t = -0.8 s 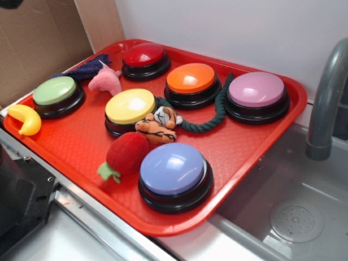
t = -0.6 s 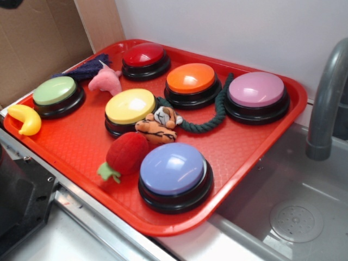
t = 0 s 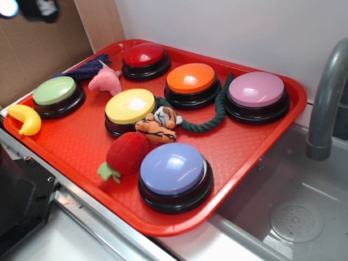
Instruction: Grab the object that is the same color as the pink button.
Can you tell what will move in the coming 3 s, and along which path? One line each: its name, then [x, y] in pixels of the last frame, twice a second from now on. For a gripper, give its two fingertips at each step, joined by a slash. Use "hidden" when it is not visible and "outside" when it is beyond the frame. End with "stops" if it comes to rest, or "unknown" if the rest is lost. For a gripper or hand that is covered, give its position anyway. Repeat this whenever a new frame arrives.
pink plush dolphin: [107, 81] [107, 81] [106, 81] [108, 81] [100, 74] [89, 65] [83, 60]
robot's right gripper: [16, 16]/[50, 18] [58, 40]/[94, 38] [85, 69]/[119, 68] [102, 78]/[134, 83] [108, 82]/[133, 86] [87, 68]/[112, 67] [91, 61]/[111, 63]

